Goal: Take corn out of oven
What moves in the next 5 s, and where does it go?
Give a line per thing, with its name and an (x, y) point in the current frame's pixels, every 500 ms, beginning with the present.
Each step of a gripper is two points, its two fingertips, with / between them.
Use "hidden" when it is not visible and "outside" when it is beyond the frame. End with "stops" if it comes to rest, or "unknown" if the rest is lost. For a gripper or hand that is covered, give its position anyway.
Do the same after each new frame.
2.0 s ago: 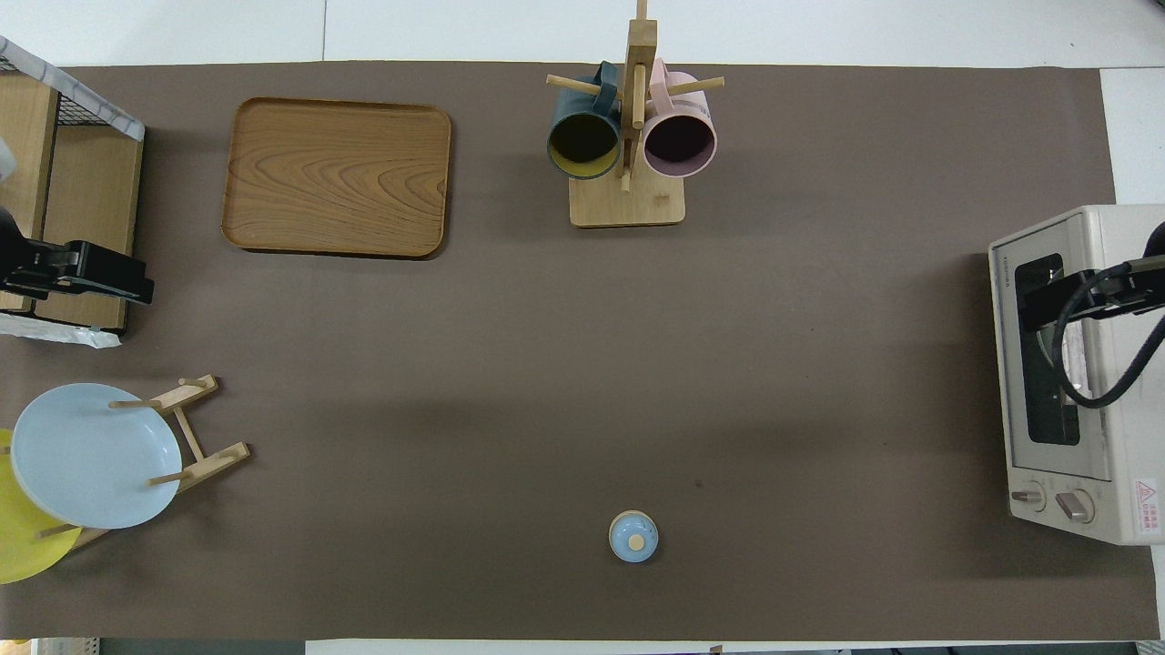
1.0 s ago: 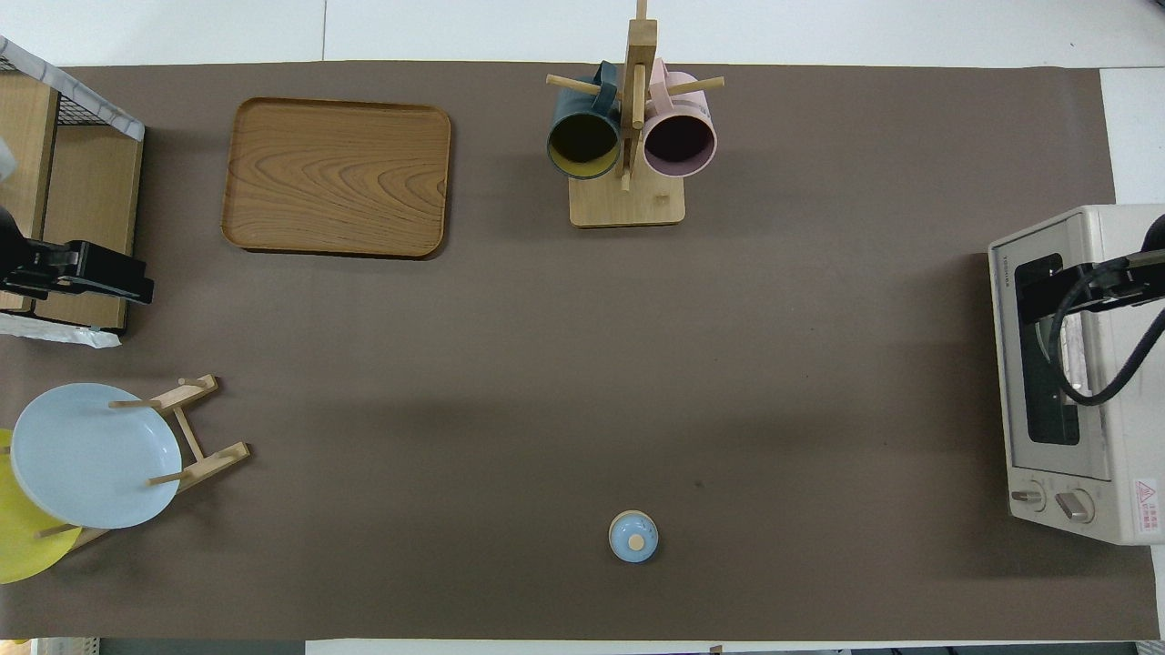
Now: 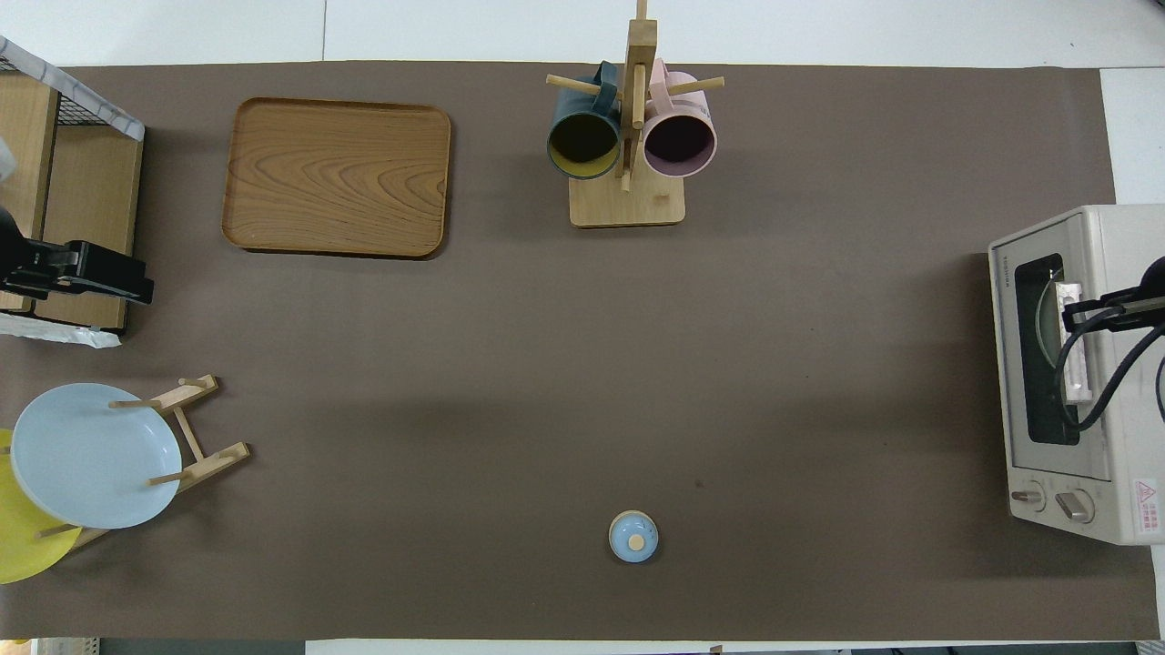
oven door with glass window: (1050, 346) (1050, 346) (1050, 346) (1030, 347) (993, 349) (965, 352) (952, 354) stops
light green plate: (1078, 329) (1078, 329) (1078, 329) (1078, 329) (1078, 329) hidden hidden hidden hidden (1030, 331) (1030, 331)
yellow corn cob: hidden hidden hidden (1070, 322) (1070, 322) hidden hidden hidden hidden hidden (1012, 327)
robot's right gripper: (1073, 321)/(1072, 321) (1080, 329)/(1079, 329) (1083, 333)/(1082, 333) (1042, 331)/(1041, 331) (969, 328)/(969, 328) (903, 326)/(902, 326) (879, 330)/(879, 330) (876, 327)/(875, 327) (910, 296)/(888, 299) (954, 300)/(930, 303) (973, 315)/(949, 318)

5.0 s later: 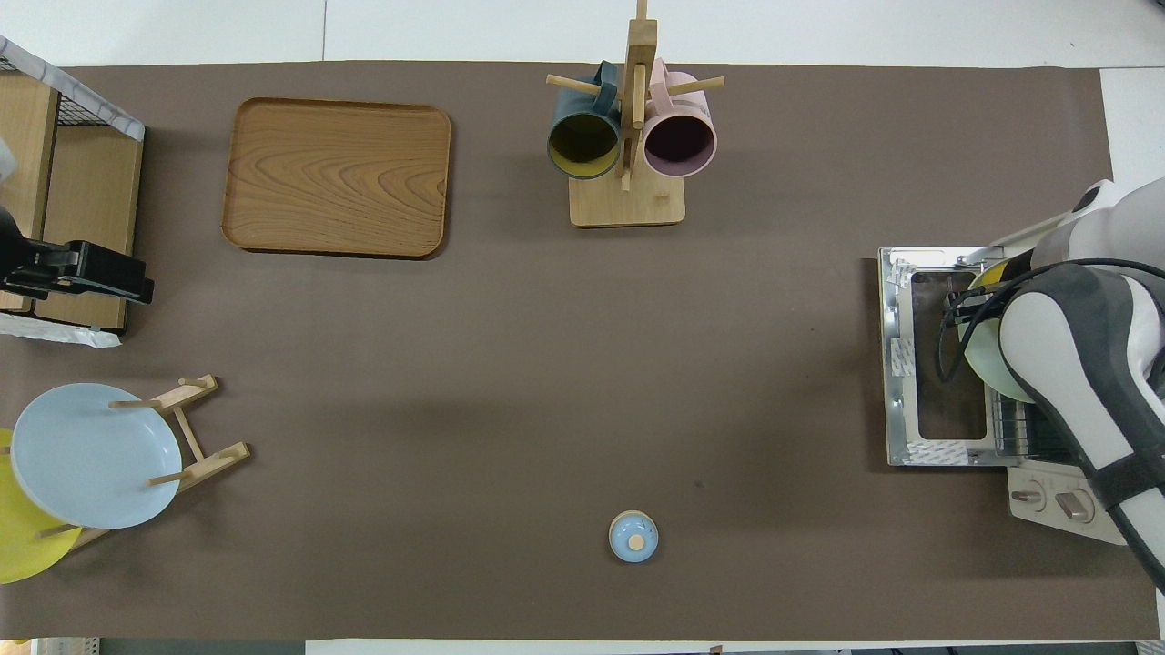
light green plate: (1030, 331) (1030, 331) (1030, 331) (1030, 331) (1030, 331) (1027, 328) (1027, 327) (1006, 322) hidden (743, 342) (647, 347)
yellow corn cob: (1012, 327) (1012, 327) (1012, 327) (1012, 327) (1012, 328) (1009, 329) (1007, 332) (985, 327) hidden (780, 337) (677, 343)
robot's right gripper: (971, 317)/(947, 320) (965, 327)/(940, 331) (967, 328)/(936, 332) (963, 336)/(934, 340) (969, 338)/(943, 342) (961, 343)/(944, 346) (963, 348)/(960, 349) (960, 351)/(957, 351) (843, 345)/(840, 345) (664, 347)/(662, 348) (585, 355)/(583, 355)

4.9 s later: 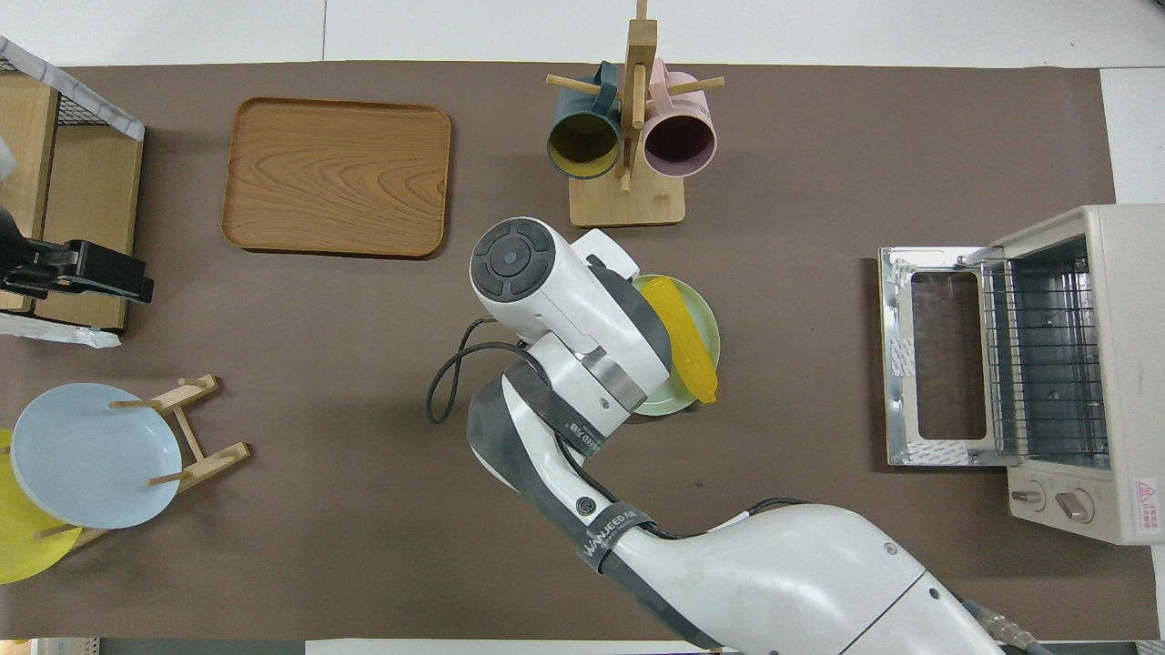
oven door with glass window: (945, 357) (945, 357) (945, 357) (945, 357) (945, 357) (945, 357) (947, 356) (948, 355) (1008, 348) (1046, 346) (1050, 346)
light green plate: (650, 344) (633, 358) (624, 366) (624, 366) (624, 366) (624, 366) (624, 366) (624, 366) (624, 366) (624, 366) (621, 354)
yellow corn cob: (683, 340) (652, 357) (637, 366) (637, 366) (640, 363) (642, 362) (643, 362) (643, 362) (643, 362) (641, 362) (627, 349)
robot's left gripper: (140, 288)/(41, 285) (141, 284)/(43, 282) (147, 280)/(49, 279) (291, 292)/(200, 298) (499, 321)/(420, 338) (619, 340)/(551, 358) (656, 334)/(594, 356) (656, 334)/(597, 358) (657, 340)/(606, 362) (660, 351)/(617, 370) (646, 339)/(614, 354)
robot's right gripper: (592, 347)/(590, 347) (563, 366)/(559, 366) (583, 342)/(570, 341) (750, 323)/(750, 323) (819, 358)/(819, 358) (846, 368)/(845, 368) (871, 361)/(870, 362) (904, 355)/(903, 355) (989, 349)/(988, 349) (1066, 346)/(1066, 346) (1079, 337)/(1078, 337)

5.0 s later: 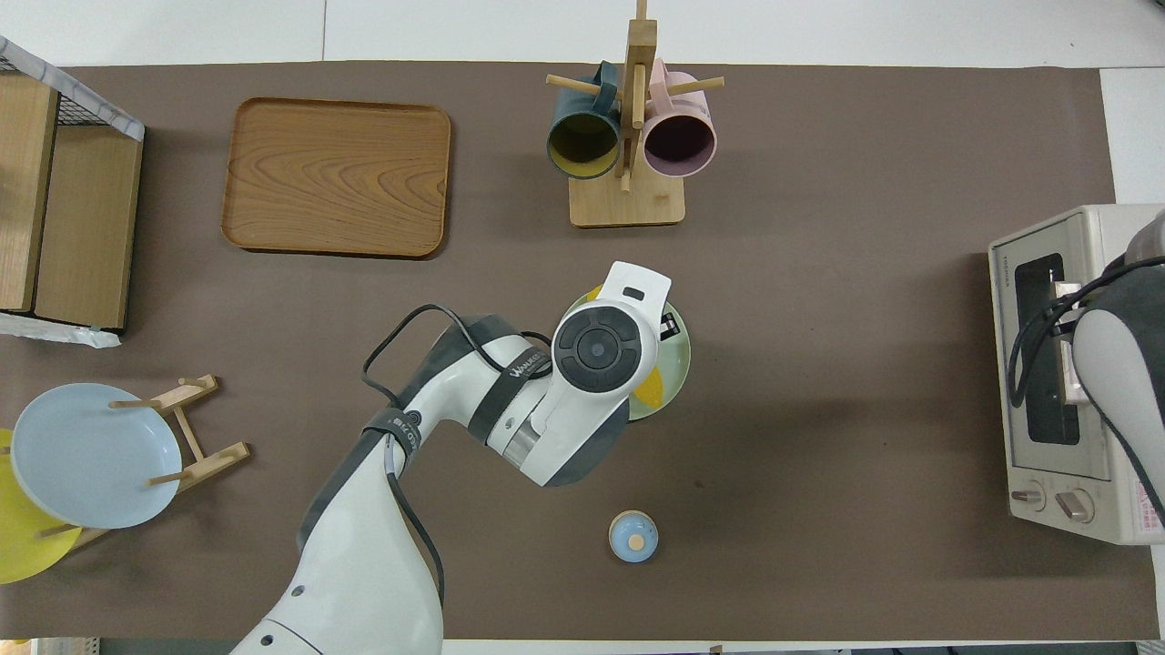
yellow corn cob: (626, 348) (457, 244) (339, 193) (322, 172) (319, 163) stops
robot's left gripper: (644, 335)/(612, 350) (469, 224)/(433, 237) (340, 185)/(303, 192) (325, 160)/(291, 167) (334, 158)/(300, 164) (350, 153)/(289, 163) (296, 158)/(227, 171) (175, 199)/(84, 217) (100, 270)/outside (167, 288)/(71, 304) (182, 285)/(87, 299)
robot's right gripper: (1078, 335)/(1076, 335) (1089, 317)/(1005, 327) (1068, 311)/(978, 323) (1050, 311)/(960, 323) stops

